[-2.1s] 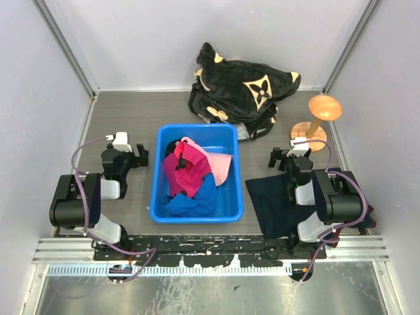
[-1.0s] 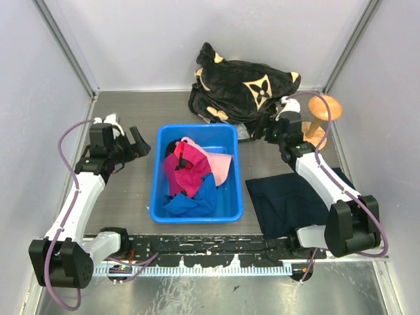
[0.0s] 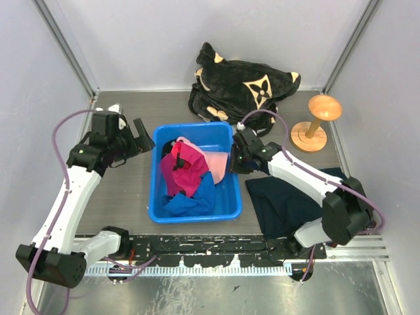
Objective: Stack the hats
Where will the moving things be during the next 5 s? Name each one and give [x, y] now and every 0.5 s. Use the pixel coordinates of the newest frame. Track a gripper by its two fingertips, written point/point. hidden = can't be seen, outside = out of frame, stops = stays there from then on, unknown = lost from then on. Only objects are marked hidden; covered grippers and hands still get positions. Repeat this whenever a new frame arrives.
blue plastic bin: [195, 172] [152, 143] [144, 131] [146, 131] [146, 119] [135, 107] [130, 106] stops
blue cap: [191, 196] [149, 163] [142, 148] [144, 148] [143, 136] [134, 122] [130, 120] stops
magenta cap: [184, 169] [139, 142] [132, 128] [136, 127] [134, 117] [128, 105] stops
light pink cap: [202, 160] [156, 133] [149, 122] [153, 122] [151, 112] [144, 100] stops
navy garment with red trim: [307, 205] [307, 205] [307, 205] [307, 205] [307, 205] [307, 205] [307, 205] [307, 206] [301, 207] [270, 203] [205, 185]
robot's left gripper: [133, 151]/[154, 144] [116, 142]/[139, 133] [120, 158]/[140, 148] [146, 186]/[146, 186] [158, 161]/[158, 161] [137, 151]/[137, 151] [136, 147]/[136, 147] [153, 134]/[159, 131] [150, 110]/[158, 107] [151, 119]/[159, 116] [160, 127]/[168, 125]
robot's right gripper: [228, 171]/[233, 172] [180, 136]/[184, 137] [174, 123]/[184, 126] [202, 83]/[218, 86] [253, 137]/[273, 142] [276, 179]/[290, 184] [277, 196]/[294, 201] [270, 197]/[291, 202] [261, 198]/[277, 200] [234, 197]/[253, 196] [178, 155]/[198, 157]

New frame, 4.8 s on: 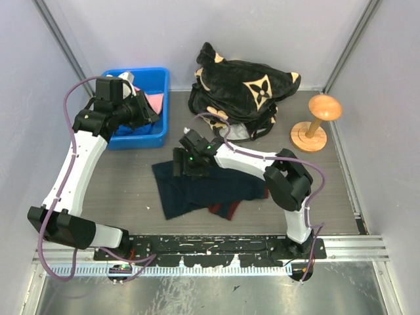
navy garment with red trim: [209, 189] [199, 180] [198, 180] [181, 181] [165, 181] [155, 182] [152, 182] [121, 188] [117, 188] stops
robot's left gripper: [152, 120]/[160, 117] [209, 156]/[216, 155] [237, 169]/[238, 168] [180, 175]/[181, 174] [147, 173]/[147, 173] [184, 169]/[184, 169] [184, 174]/[184, 174] [143, 182]/[143, 182] [118, 179]/[118, 179] [141, 159]/[147, 154] [157, 146]/[167, 144]
robot's right gripper: [175, 176]/[193, 177] [253, 127]/[274, 137] [263, 134]/[286, 143] [258, 133]/[281, 140] [248, 133]/[270, 140] [246, 137]/[267, 143] [249, 136]/[271, 142] [248, 137]/[269, 142] [247, 139]/[269, 144] [274, 132]/[295, 143] [303, 86]/[325, 100]

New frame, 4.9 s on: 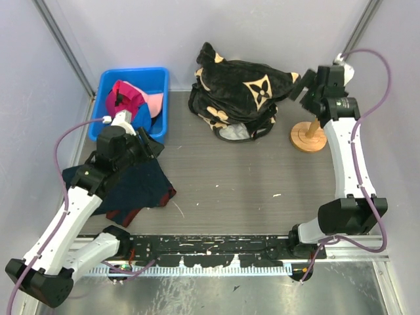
wooden hat stand: [316, 123] [316, 123] [315, 123] [311, 123] [307, 122] [282, 137] [253, 156] [247, 162] stops
robot's left gripper: [154, 149]/[164, 146] [163, 147]/[173, 146] [165, 149]/[175, 148] [164, 150]/[174, 149] [163, 151]/[173, 149] [162, 150]/[172, 148] [156, 141]/[168, 138] [133, 132]/[147, 125] [122, 121]/[135, 114] [123, 129]/[135, 122] [128, 124]/[139, 119]
robot's right gripper: [296, 96]/[318, 110] [332, 89]/[350, 105] [335, 93]/[347, 110] [319, 108]/[329, 123] [306, 118]/[316, 133] [286, 124]/[300, 136] [250, 153]/[267, 160] [259, 151]/[276, 161] [284, 125]/[300, 138] stops

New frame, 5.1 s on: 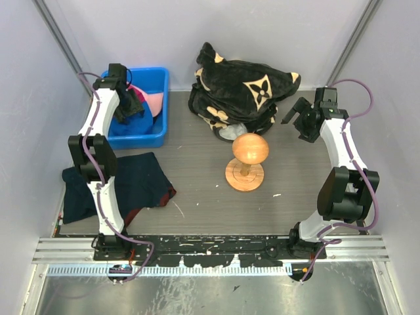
blue cap: [131, 122] [132, 122] [132, 122] [132, 121] [140, 113] [156, 92] [171, 43] [184, 47] [183, 45] [185, 43] [187, 50]
robot's left gripper: [128, 123]/[141, 116] [134, 126]/[149, 119] [138, 126]/[152, 120] [141, 126]/[141, 126] [144, 101]/[144, 101] [159, 59]/[159, 59] [167, 4]/[167, 4] outside outside outside outside
robot's right gripper: [283, 123]/[299, 136] [281, 123]/[297, 136] [280, 124]/[296, 137] [280, 124]/[296, 137] [292, 89]/[309, 104] [248, 77]/[259, 84] [225, 81]/[231, 86] [217, 85]/[219, 89] [215, 84]/[213, 86] [207, 82]/[204, 85] [202, 80]/[199, 81]

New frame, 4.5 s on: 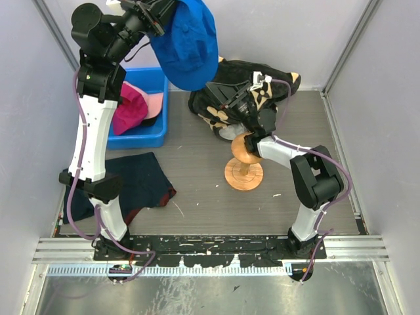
blue cap: [185, 43] [188, 50] [190, 58] [220, 103] [236, 131] [244, 145] [247, 150] [248, 152] [249, 151] [251, 148] [252, 148]
wooden hat stand: [246, 161] [246, 161] [246, 161] [246, 161] [246, 161] [246, 161] [244, 158] [240, 152] stops
robot's left gripper: outside outside [174, 13]/[174, 13] [146, 41]/[138, 22] [151, 71]/[147, 57] [158, 95]/[158, 83] [164, 115]/[165, 104] [166, 120]/[167, 110] [167, 122]/[169, 113] [200, 130]/[205, 122] [207, 134]/[213, 129]
robot's right gripper: [206, 83]/[204, 85] [202, 79]/[199, 80] [204, 81]/[204, 81] [248, 105]/[248, 105] [256, 135]/[256, 135] [264, 153]/[264, 154] [264, 160]/[264, 160] [265, 166]/[265, 166] [266, 154]/[265, 164] [273, 136]/[278, 151] [276, 132]/[284, 147]

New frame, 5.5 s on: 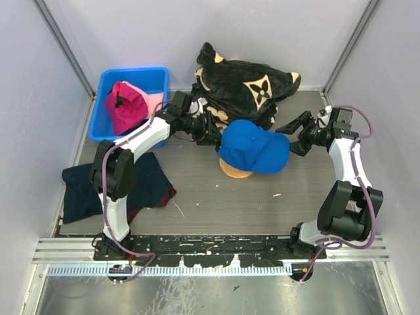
blue cap: [253, 148] [254, 147] [251, 147] [245, 148] [244, 148] stops
robot's left gripper: [218, 144]/[224, 140] [221, 149]/[227, 146] [218, 156]/[218, 156] [218, 159]/[218, 159] [209, 161]/[213, 159] [209, 147]/[216, 143] [172, 113]/[180, 105] [124, 108]/[135, 100] [107, 109]/[120, 103] [108, 103]/[123, 99] [120, 101]/[125, 100]
robot's right gripper: [277, 131]/[284, 146] [278, 127]/[284, 142] [285, 121]/[294, 136] [290, 114]/[300, 129] [280, 102]/[291, 115] [276, 100]/[288, 114] [276, 99]/[287, 112] [273, 93]/[283, 106] stops

